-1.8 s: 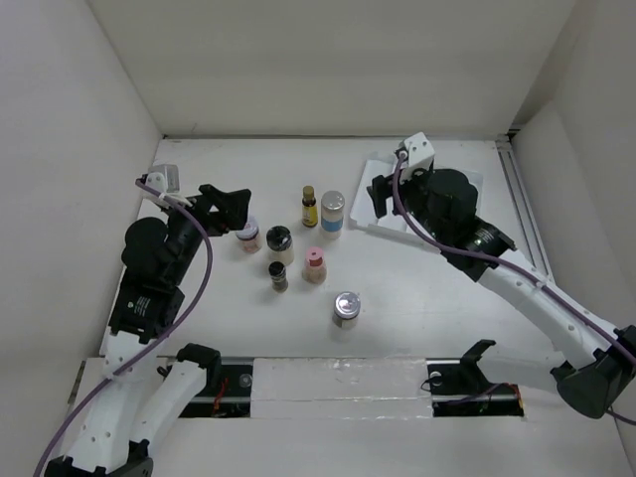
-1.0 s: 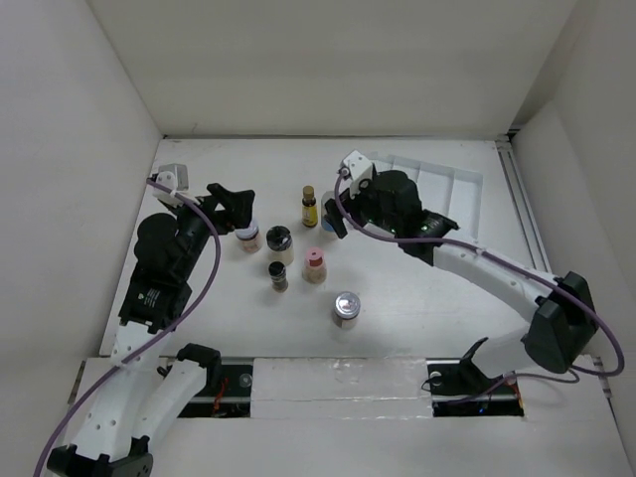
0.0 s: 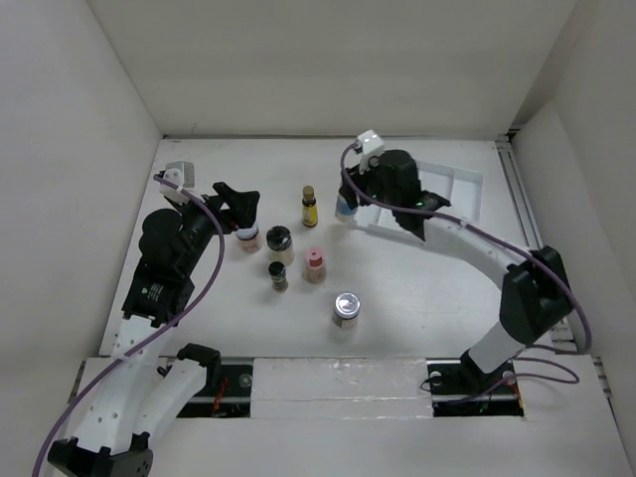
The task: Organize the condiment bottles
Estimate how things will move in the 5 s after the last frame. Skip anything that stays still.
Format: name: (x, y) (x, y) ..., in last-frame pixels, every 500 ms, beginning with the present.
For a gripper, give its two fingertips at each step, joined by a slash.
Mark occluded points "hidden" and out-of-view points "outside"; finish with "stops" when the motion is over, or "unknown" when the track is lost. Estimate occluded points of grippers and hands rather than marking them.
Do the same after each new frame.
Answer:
blue-label shaker with silver lid: (348, 199) (418, 183) (472, 172) stops
yellow-label bottle: (309, 207) (309, 207) (309, 207) (309, 207) (309, 207) (309, 205) (313, 205) (409, 195) (465, 195) stops
robot's right gripper: (342, 187)/(362, 176) (452, 140)/(476, 142) (474, 152)/(497, 157) (466, 150)/(499, 157) (348, 149)/(361, 141) (299, 188)/(312, 172) (302, 189)/(308, 182) (409, 143)/(420, 140) (479, 176)/(490, 178) (464, 173)/(494, 181) (379, 189)/(391, 184)

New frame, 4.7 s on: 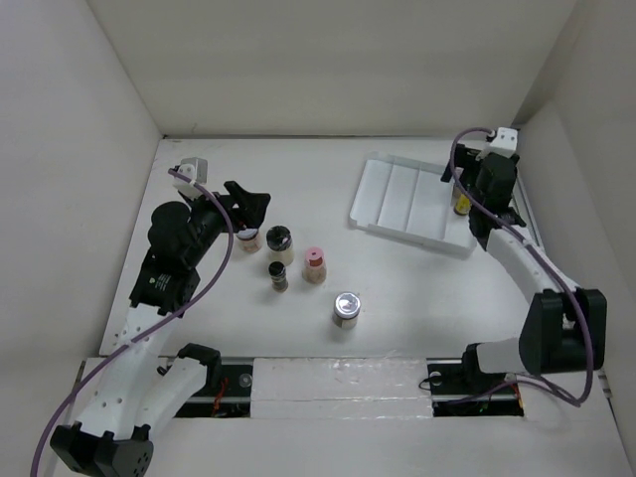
dark sauce jar with white lid: (346, 309) (346, 309) (346, 309) (348, 294) (373, 211) (381, 169) (378, 164) stops
pink-capped spice bottle: (314, 265) (314, 265) (314, 265) (314, 265) (314, 265) (314, 265) (314, 265) (314, 265) (314, 265) (316, 264) (345, 222)
robot's right gripper: (451, 159)/(486, 166) (342, 267)/(361, 241) (344, 324)/(355, 296) (341, 305)/(353, 285) (365, 209)/(386, 198) (373, 165)/(392, 160) (372, 160)/(390, 155) (365, 154)/(393, 147) (307, 254)/(325, 228) (308, 266)/(320, 248) (343, 201)/(358, 190)

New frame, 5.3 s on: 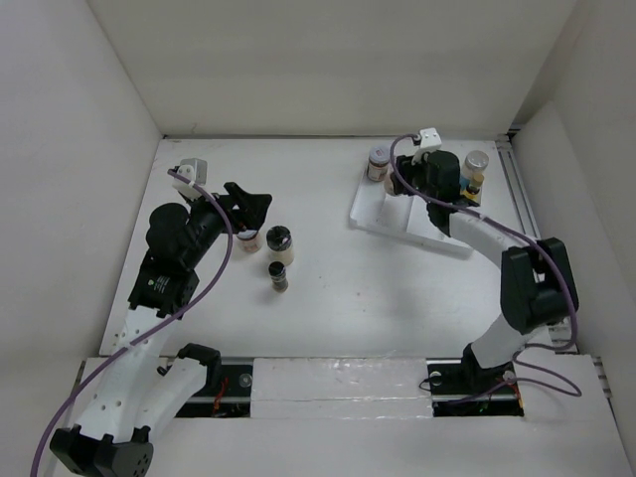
pink-capped spice bottle: (397, 179) (404, 169) stops
small dark pepper bottle: (278, 276) (278, 276) (278, 276) (278, 276) (278, 276) (278, 276) (327, 241) (376, 204) (399, 188) hidden (397, 189)
robot's left gripper: (239, 195)/(268, 194) (239, 195)/(268, 194) (238, 195)/(268, 194) (230, 195)/(261, 192) (218, 196)/(249, 189) (222, 197)/(253, 191) stops
robot's right gripper: (392, 173)/(409, 170) (403, 158)/(420, 157) (397, 158)/(425, 156) (305, 225)/(317, 209) (273, 286)/(280, 259) (266, 275)/(271, 262) (320, 214)/(331, 202) (389, 187)/(403, 184) (392, 179)/(405, 177) (388, 168)/(418, 163) (289, 251)/(306, 225)

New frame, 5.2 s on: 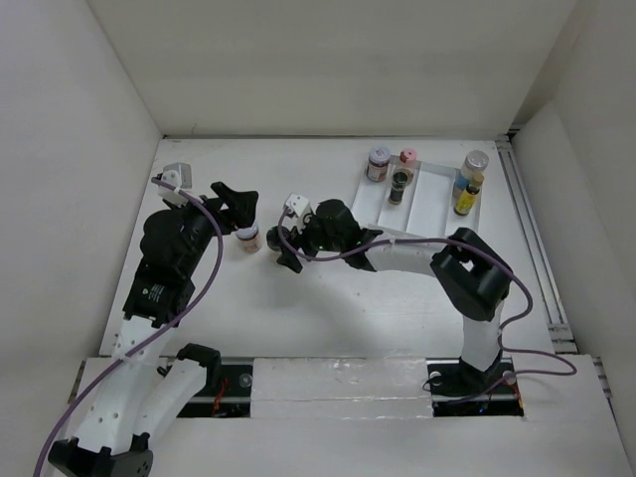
black-lidded jar of white powder: (280, 245) (299, 225) (321, 201) (434, 158) (435, 176) stops
pinkish sauce jar with white lid: (247, 235) (247, 235) (247, 235) (247, 235) (247, 235) (247, 235) (247, 235) (247, 235) (247, 235) (277, 216) (332, 185)
robot's left gripper: (223, 197)/(254, 191) (223, 197)/(254, 191) (224, 197)/(255, 192) (226, 197)/(256, 192) (226, 197)/(256, 192) (225, 197)/(255, 191) (225, 197)/(256, 191) (204, 199)/(236, 187) (206, 199)/(238, 188) (208, 199)/(240, 188) (212, 199)/(244, 189)
robot's right gripper: (277, 259)/(293, 235) (269, 244)/(280, 226) (312, 195)/(330, 179) (420, 147)/(444, 144) (430, 160)/(453, 161) (430, 155)/(458, 157) (395, 129)/(401, 128) (275, 246)/(288, 221) (237, 237)/(250, 213) (259, 227)/(271, 211) (353, 152)/(374, 143)

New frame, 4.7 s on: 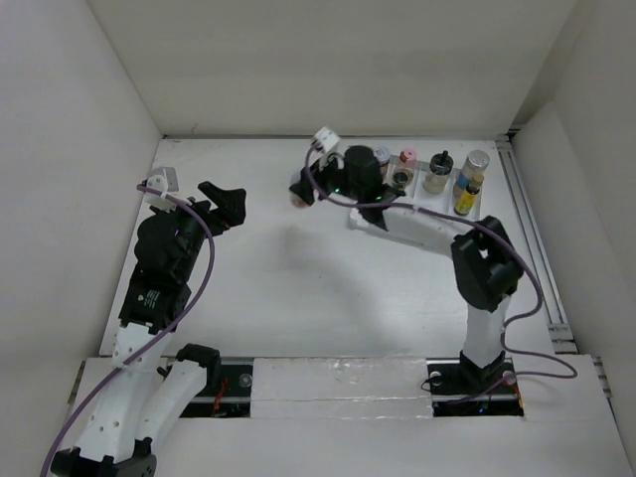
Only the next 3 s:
pinkish sauce jar with white lid: (301, 190) (350, 183) (371, 186) (372, 192) stops
robot's right gripper: (291, 185)/(306, 170) (356, 164)/(376, 155) (359, 179)/(377, 171) (357, 184)/(378, 175) (353, 165)/(381, 152) (304, 205)/(327, 177) (299, 313)/(308, 280)

